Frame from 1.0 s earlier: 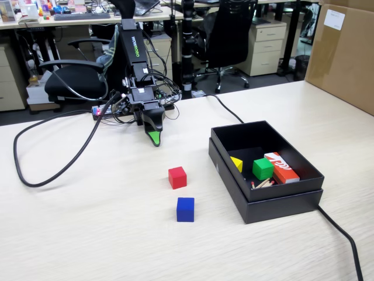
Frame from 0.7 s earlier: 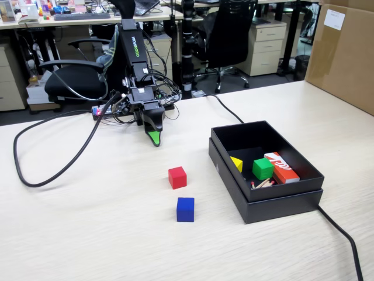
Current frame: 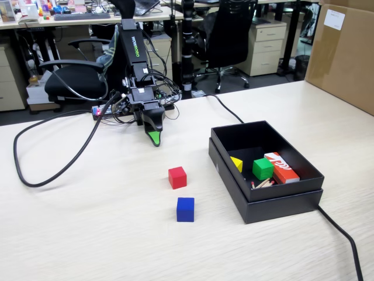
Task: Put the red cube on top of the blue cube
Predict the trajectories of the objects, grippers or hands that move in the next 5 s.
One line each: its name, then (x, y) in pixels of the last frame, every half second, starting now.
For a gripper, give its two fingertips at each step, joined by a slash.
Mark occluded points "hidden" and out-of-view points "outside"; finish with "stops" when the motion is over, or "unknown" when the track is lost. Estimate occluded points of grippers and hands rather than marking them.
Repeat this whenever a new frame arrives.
red cube: (178, 178) (178, 178) (178, 178) (178, 178) (178, 178) (178, 178) (178, 178) (178, 178) (178, 178) (178, 178) (177, 170)
black robot gripper: (160, 131)/(157, 145) (160, 131)/(157, 145) (160, 131)/(157, 145) (160, 131)/(157, 145) (160, 131)/(157, 146) (164, 134)/(159, 143) (168, 137)/(162, 140) (175, 165)/(167, 160) (185, 179)/(175, 171) (185, 184)/(175, 174) (182, 177)/(173, 166)

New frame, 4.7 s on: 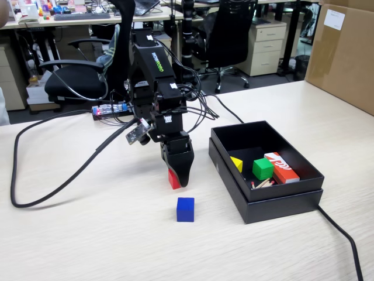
red cube: (178, 178) (176, 164) (175, 151) (173, 137) (178, 162) (183, 188) (184, 192) (188, 198) stops
black robot gripper: (183, 186)/(175, 174) (181, 172)/(172, 161) (178, 159)/(170, 148) (175, 145)/(168, 134) (180, 171)/(174, 159) (185, 197)/(180, 183) (186, 203)/(181, 187) (195, 200)/(183, 191) (189, 175)/(179, 172) (176, 139)/(168, 142) (163, 132)/(158, 138)

